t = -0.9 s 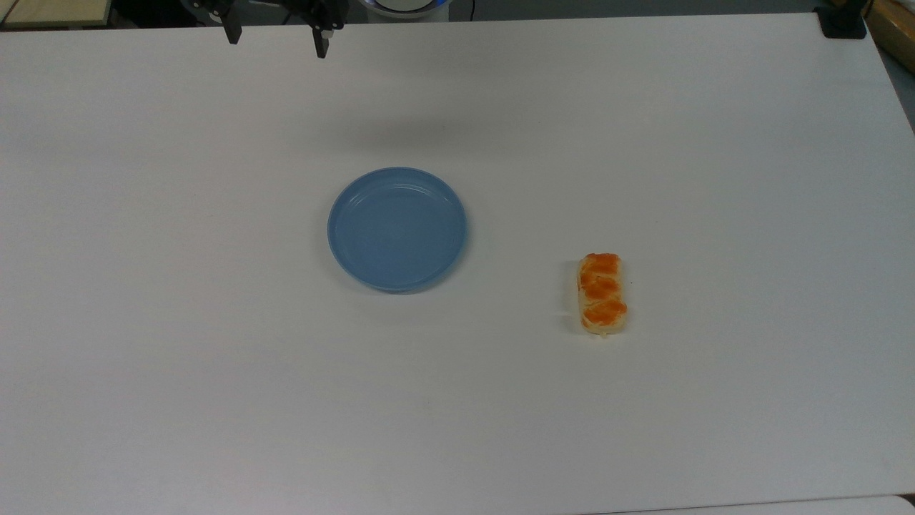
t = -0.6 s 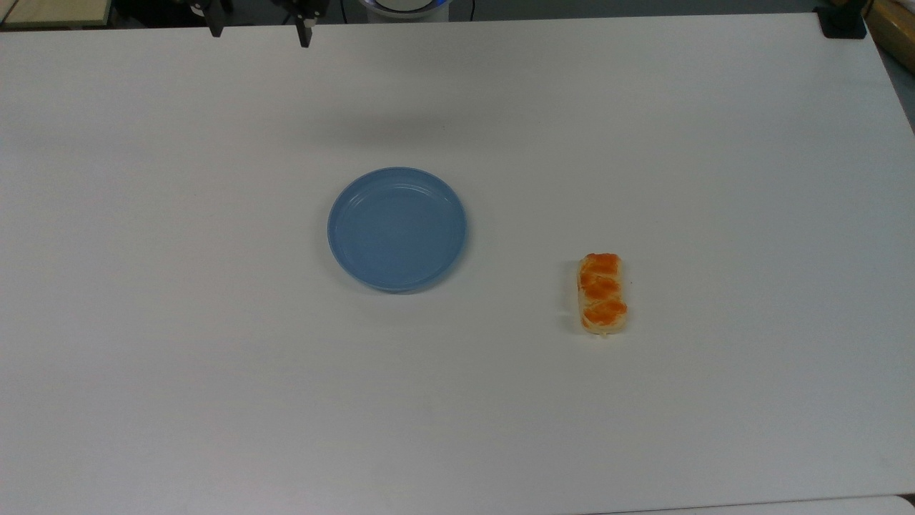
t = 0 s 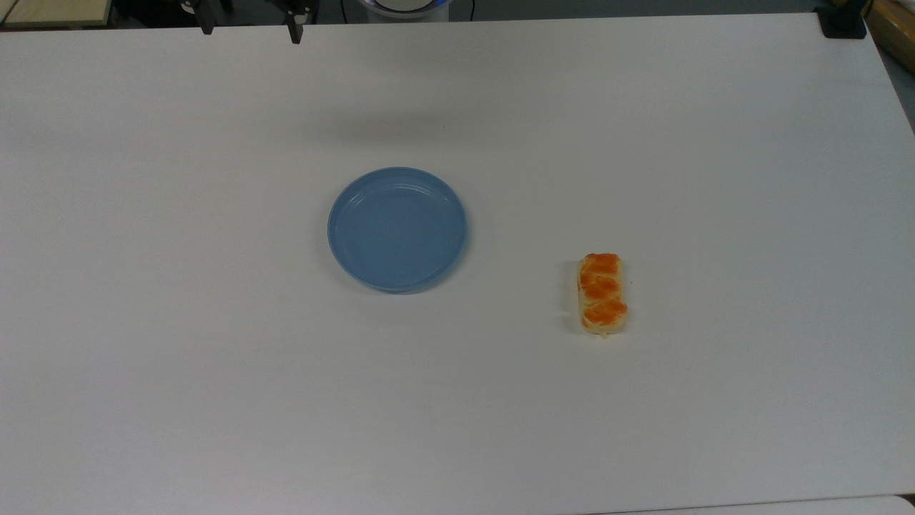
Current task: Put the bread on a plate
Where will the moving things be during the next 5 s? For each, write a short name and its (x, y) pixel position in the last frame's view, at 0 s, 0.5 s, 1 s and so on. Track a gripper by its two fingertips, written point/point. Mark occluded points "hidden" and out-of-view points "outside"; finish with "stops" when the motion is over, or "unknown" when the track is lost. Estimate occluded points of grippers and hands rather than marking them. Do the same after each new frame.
black two-finger gripper: (207, 33)/(296, 43) (207, 33)/(296, 43) (209, 34)/(298, 43) (242, 57)/(328, 62) (296, 99)/(381, 100) (379, 160)/(461, 161) (477, 225)/(552, 230) (523, 247)/(596, 254) (543, 252)/(615, 261) (554, 273)/(624, 284) (577, 280)/(647, 289)

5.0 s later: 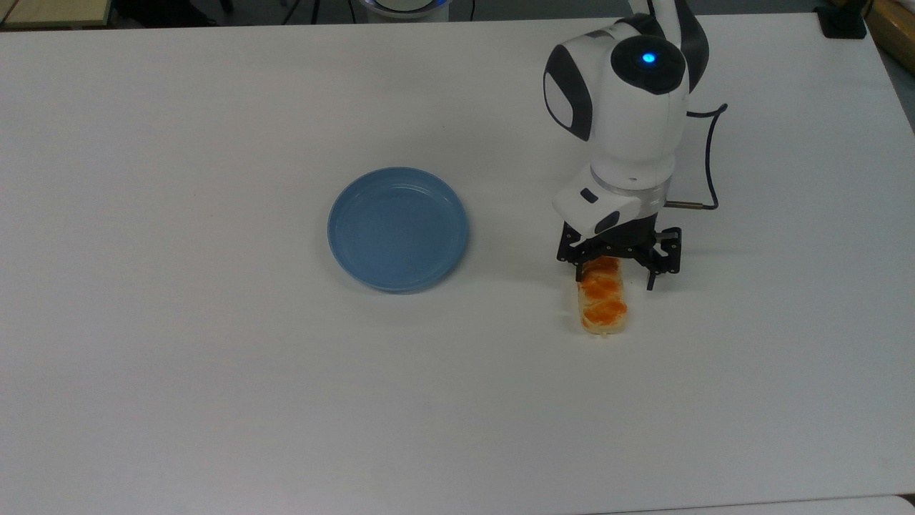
golden bread loaf: (602, 293) (599, 295) (598, 296) (600, 297) (532, 262) (457, 255) (420, 250) (407, 244) (394, 232) (382, 209) (385, 213)
blue plate: (397, 230) (397, 230) (397, 230) (397, 230) (397, 230) (395, 229) (384, 221) stops
black two-finger gripper: (579, 280)/(649, 289) (571, 295)/(629, 303) (577, 304)/(613, 307) (586, 306)/(610, 307) (516, 268)/(544, 271) (442, 261)/(467, 265) (400, 253)/(435, 260) (393, 246)/(417, 250) (383, 233)/(404, 236) (369, 210)/(392, 212) (342, 203)/(407, 212)

